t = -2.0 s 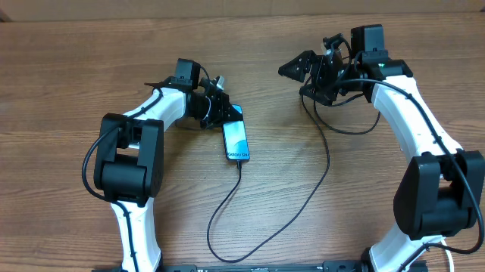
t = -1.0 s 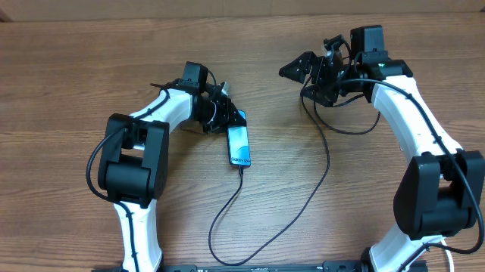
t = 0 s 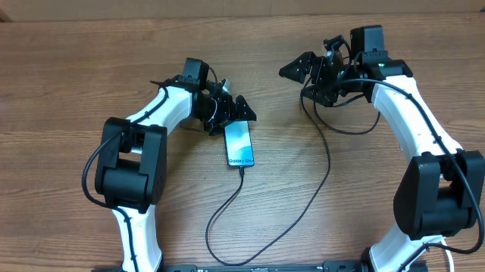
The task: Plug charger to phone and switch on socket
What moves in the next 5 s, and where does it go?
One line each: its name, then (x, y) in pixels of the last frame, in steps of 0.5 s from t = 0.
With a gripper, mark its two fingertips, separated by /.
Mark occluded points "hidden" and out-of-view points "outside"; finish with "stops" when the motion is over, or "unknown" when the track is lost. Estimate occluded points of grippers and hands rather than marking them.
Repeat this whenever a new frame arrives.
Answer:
robot's left gripper: (233, 129)/(255, 118) (223, 131)/(249, 119) (205, 133)/(235, 124) (179, 104)/(215, 97) (167, 84)/(208, 76) stops
robot's right gripper: (282, 74)/(301, 91) (282, 74)/(301, 91) (282, 74)/(301, 92) (282, 74)/(302, 92) (283, 76)/(303, 94) (284, 73)/(304, 92) (352, 48)/(379, 74) (453, 55)/(476, 89) (434, 77)/(457, 105) (410, 85)/(432, 109) (406, 82)/(429, 104)

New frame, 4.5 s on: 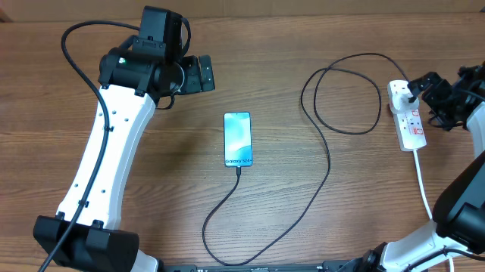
robot's right gripper: (410, 85)/(432, 109) (406, 82)/(429, 104) (396, 90)/(419, 112) (394, 90)/(417, 110) (392, 90)/(415, 110) (387, 93)/(407, 113) (386, 93)/(406, 114) (419, 87)/(446, 115) (438, 98)/(468, 131) (436, 97)/(466, 131) (431, 94)/(459, 127)

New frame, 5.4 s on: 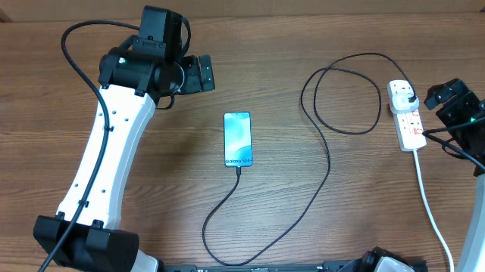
robot's left gripper: (167, 84)/(207, 76) (167, 84)/(207, 76) (167, 84)/(207, 76) (167, 84)/(207, 76) (137, 84)/(184, 75) (123, 104)/(167, 96) (120, 130)/(167, 135) (120, 157)/(160, 152) (117, 164)/(157, 157) stops

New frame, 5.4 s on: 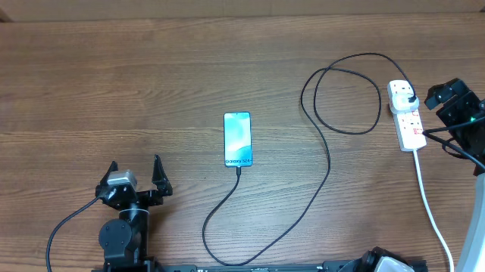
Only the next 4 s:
robot's right gripper: (433, 91)/(461, 124) (433, 91)/(461, 124) (435, 85)/(463, 117) (401, 83)/(435, 101) (370, 118)/(404, 122) (357, 142)/(390, 147) (350, 151)/(388, 152) stops

